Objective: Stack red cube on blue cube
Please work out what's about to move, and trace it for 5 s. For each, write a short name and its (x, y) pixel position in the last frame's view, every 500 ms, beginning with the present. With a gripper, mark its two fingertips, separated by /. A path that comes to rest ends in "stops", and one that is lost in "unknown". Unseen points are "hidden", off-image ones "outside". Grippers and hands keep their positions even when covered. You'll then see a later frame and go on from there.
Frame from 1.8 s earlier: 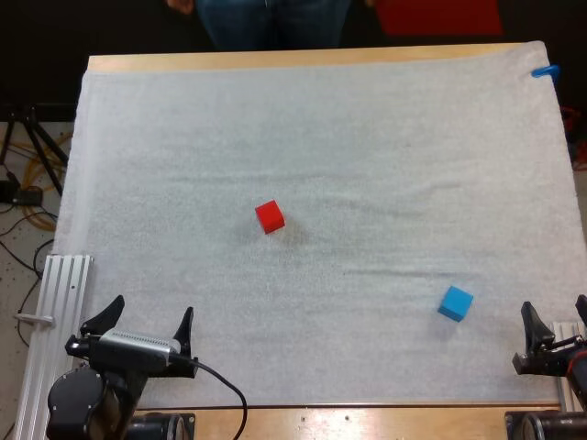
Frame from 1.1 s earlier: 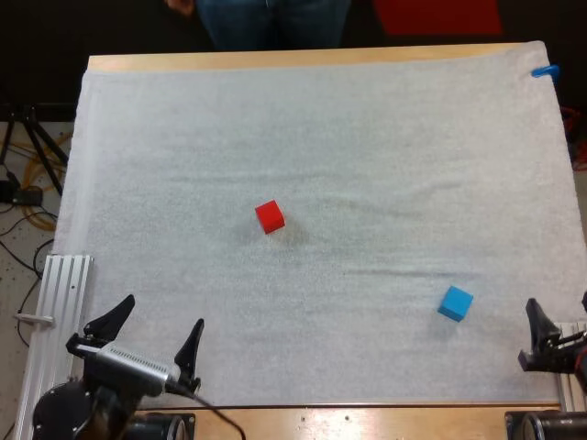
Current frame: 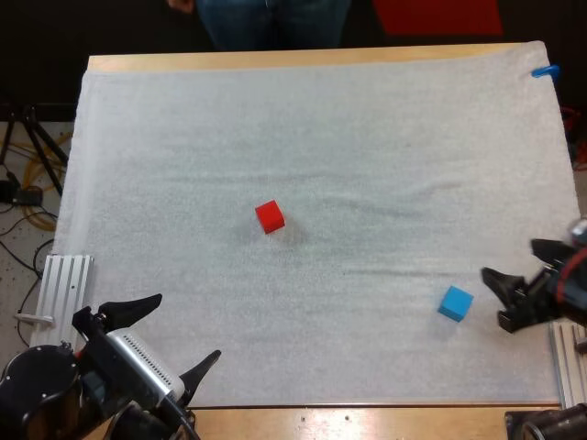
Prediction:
red cube: (270, 217) (270, 217) (270, 217) (270, 217) (270, 217) (269, 209) (273, 192) (327, 171) (390, 192) (423, 223) (441, 252)
robot's left gripper: (180, 353)/(185, 303) (168, 348)/(173, 298) (161, 345)/(165, 294) (161, 345)/(166, 294) (161, 345)/(166, 294) (161, 345)/(166, 294) (178, 355)/(183, 305) (210, 390)/(218, 341) (203, 391)/(214, 340) stops
robot's right gripper: (523, 277)/(503, 239) (410, 235)/(380, 206) (318, 201)/(285, 174) (274, 208)/(244, 180) (285, 224)/(257, 197) (283, 223)/(268, 206) (282, 200)/(264, 183) (347, 178)/(327, 160) (404, 205)/(383, 185) (462, 238)/(443, 216) (489, 287)/(474, 263)

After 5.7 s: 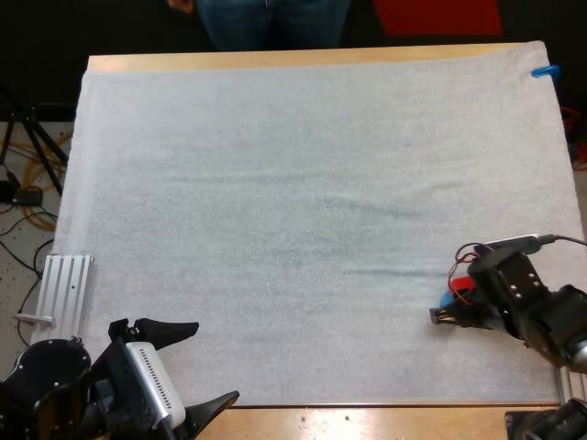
robot's left gripper: (204, 387)/(216, 336) (204, 387)/(216, 336) (204, 387)/(216, 336) (204, 387)/(216, 336) (204, 387)/(216, 336) (205, 388)/(216, 337) (219, 310)/(229, 255) (183, 247)/(174, 188) (158, 256)/(142, 201) (117, 309)/(88, 279) (122, 390)/(97, 366)
robot's right gripper: (476, 308)/(464, 284) (472, 309)/(459, 285) (469, 309)/(457, 286) (470, 315)/(459, 291) (474, 317)/(458, 283) (475, 289)/(460, 253) (474, 244)/(458, 208) (533, 229)/(525, 189) (581, 233)/(581, 192) outside outside

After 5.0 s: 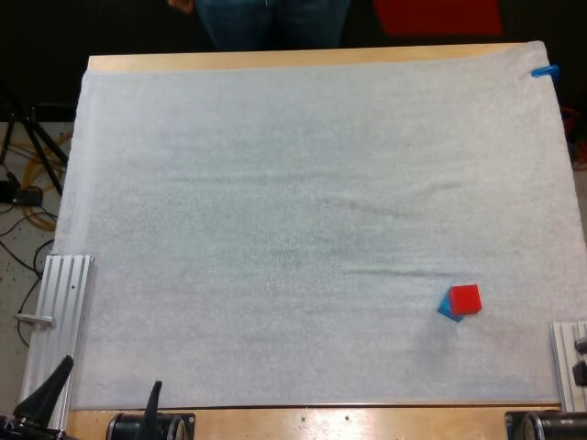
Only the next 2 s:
robot's left gripper: (122, 390)/(97, 366) (127, 408)/(106, 376) (128, 363)/(104, 337) (151, 325)/(130, 293) (166, 337)/(152, 296)
robot's right gripper: outside outside outside outside (572, 325)/(571, 297)

